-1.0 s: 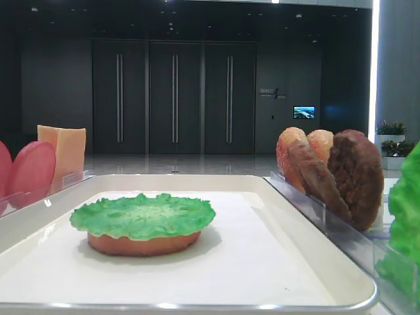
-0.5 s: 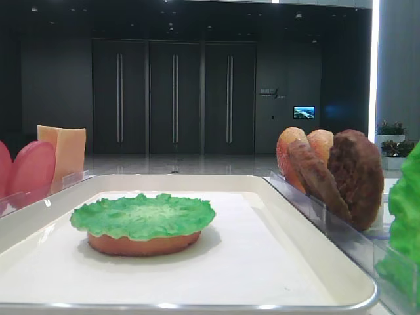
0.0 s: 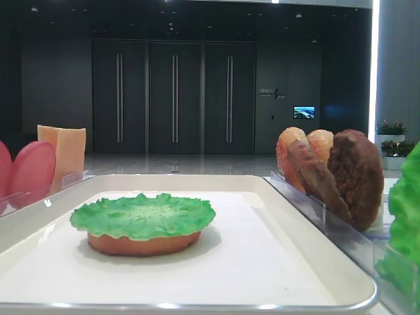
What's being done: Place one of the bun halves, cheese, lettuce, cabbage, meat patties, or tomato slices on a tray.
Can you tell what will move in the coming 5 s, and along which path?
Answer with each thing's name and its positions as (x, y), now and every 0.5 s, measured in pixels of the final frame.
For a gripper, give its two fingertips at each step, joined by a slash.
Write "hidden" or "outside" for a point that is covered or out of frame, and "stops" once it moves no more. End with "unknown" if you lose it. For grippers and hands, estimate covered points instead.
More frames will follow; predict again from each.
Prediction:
red tomato slice: (31, 176) (31, 176) (31, 176) (31, 176) (31, 176) (32, 176) (43, 176) (81, 172) (120, 168) (146, 169) (154, 176)
robot's left gripper: outside outside outside (23, 105)/(71, 103) (43, 131)/(92, 130) (22, 169)/(64, 172) (57, 140)/(62, 140) (100, 99)/(104, 98) (149, 138)/(153, 134) (135, 162)/(139, 158) (149, 172)/(153, 168)

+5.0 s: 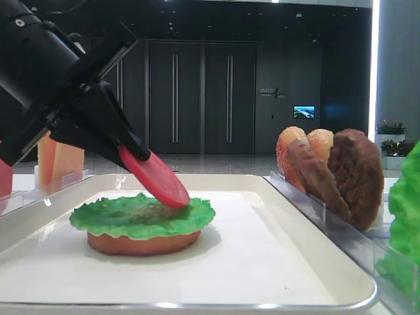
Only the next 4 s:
red tomato slice: (154, 176) (147, 180) (137, 198) (131, 209) stops
robot's left gripper: (149, 172)/(153, 168) (143, 178)/(157, 165) (106, 213)/(147, 179) (88, 132)/(129, 107) outside/(15, 59) outside outside stops

